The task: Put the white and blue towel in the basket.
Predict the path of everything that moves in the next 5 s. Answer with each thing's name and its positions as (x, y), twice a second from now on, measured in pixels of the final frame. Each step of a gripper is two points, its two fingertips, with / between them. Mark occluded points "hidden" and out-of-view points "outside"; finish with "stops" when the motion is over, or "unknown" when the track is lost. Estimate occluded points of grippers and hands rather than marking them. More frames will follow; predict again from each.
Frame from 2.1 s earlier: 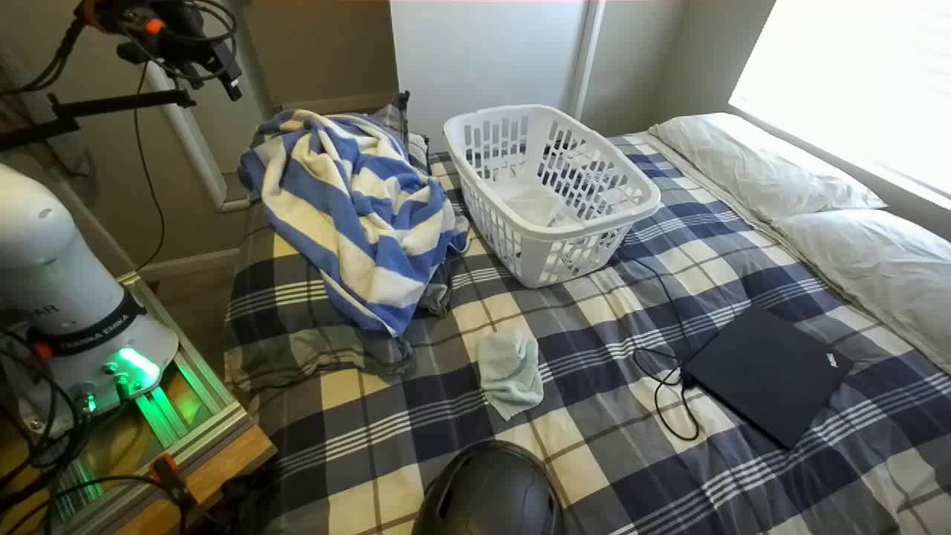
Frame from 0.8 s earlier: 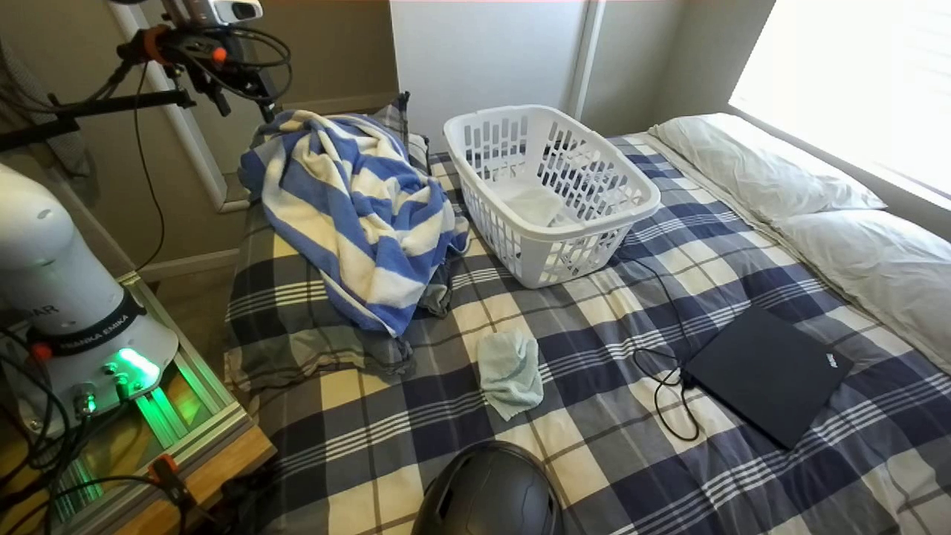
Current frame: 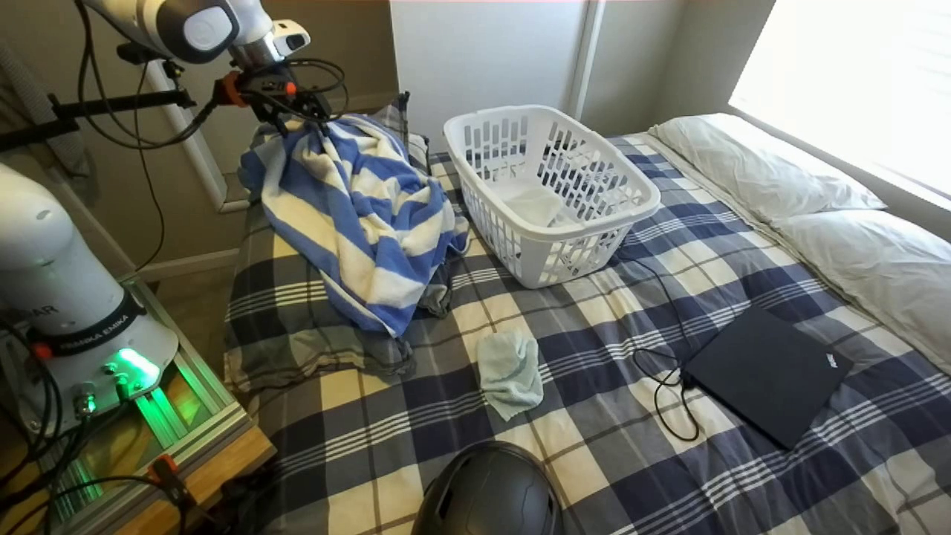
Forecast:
white and blue striped towel: (358, 211) (358, 213) (361, 213) (377, 185) (392, 157) (408, 142) (425, 137) (458, 120) (497, 135) (522, 161) (532, 173)
gripper: (326, 133)/(289, 135) (326, 152)/(301, 153) (319, 150)/(313, 150) (330, 116)/(325, 117) (380, 27)/(376, 29) (411, 3)/(406, 5) outside outside outside outside (612, 13)/(608, 18)

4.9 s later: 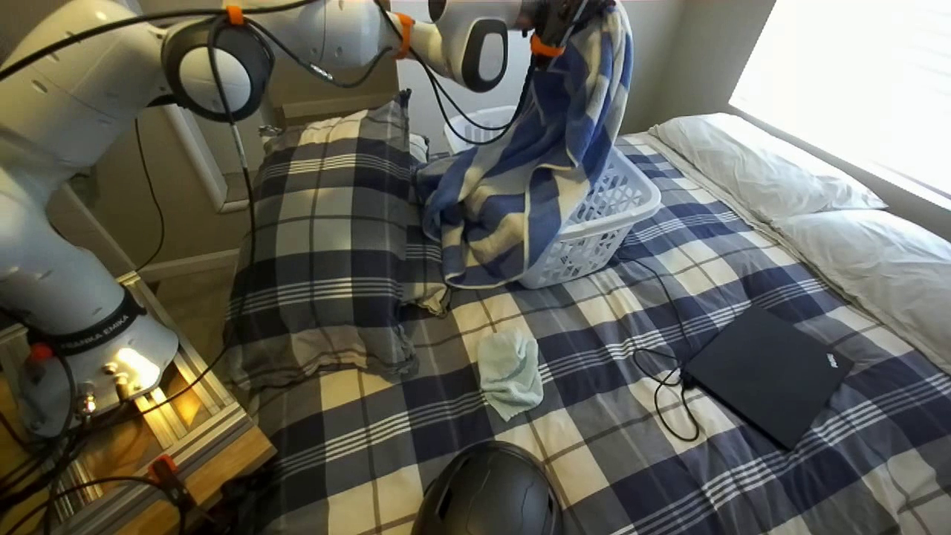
white and blue striped towel: (530, 171) (537, 181) (514, 195) (495, 218) stops
gripper: (609, 2)/(606, 7) (623, 44)/(619, 49) (576, 72)/(562, 86) (563, 66)/(534, 94) (516, 73)/(484, 96) (490, 71)/(459, 91) (486, 81)/(455, 97) (470, 134)/(443, 131) (457, 176)/(437, 162) (456, 176)/(436, 161) (459, 189)/(442, 171)

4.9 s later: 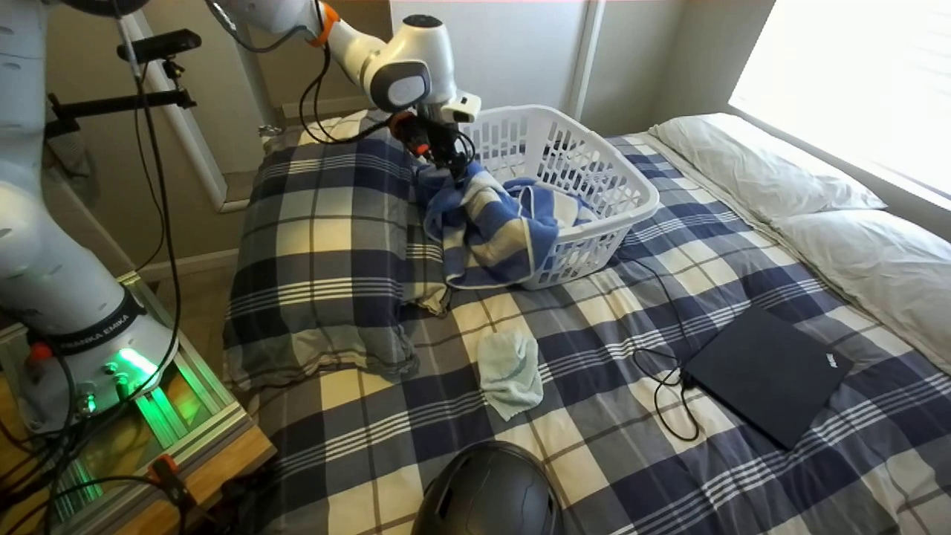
white and blue striped towel: (492, 220) (490, 221) (490, 221) (489, 218) (487, 205) (486, 162) (492, 146) (511, 138) (531, 131) (547, 129) (545, 148)
gripper: (458, 187)/(441, 169) (451, 184)/(433, 165) (448, 186)/(437, 173) (441, 181)/(438, 178) (455, 136)/(451, 135) (485, 64)/(480, 66) (490, 39)/(485, 41) (505, 34)/(500, 36) outside/(539, 3) (571, 19)/(566, 22) (568, 70)/(564, 72)

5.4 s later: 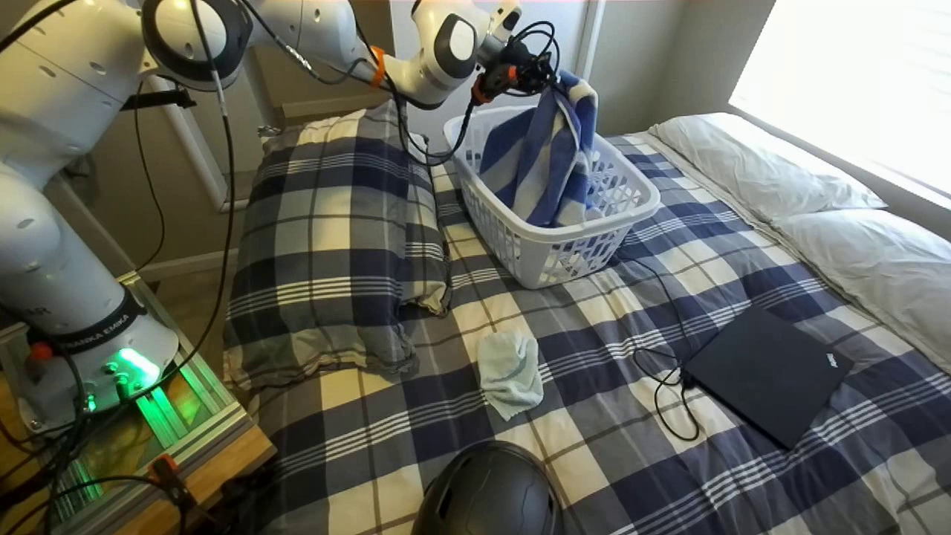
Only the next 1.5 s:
white and blue striped towel: (544, 163) (543, 177) (542, 190) (541, 202)
gripper: (561, 87)/(552, 92) (546, 72)/(522, 83) (519, 85)/(492, 90) (506, 95)/(481, 95)

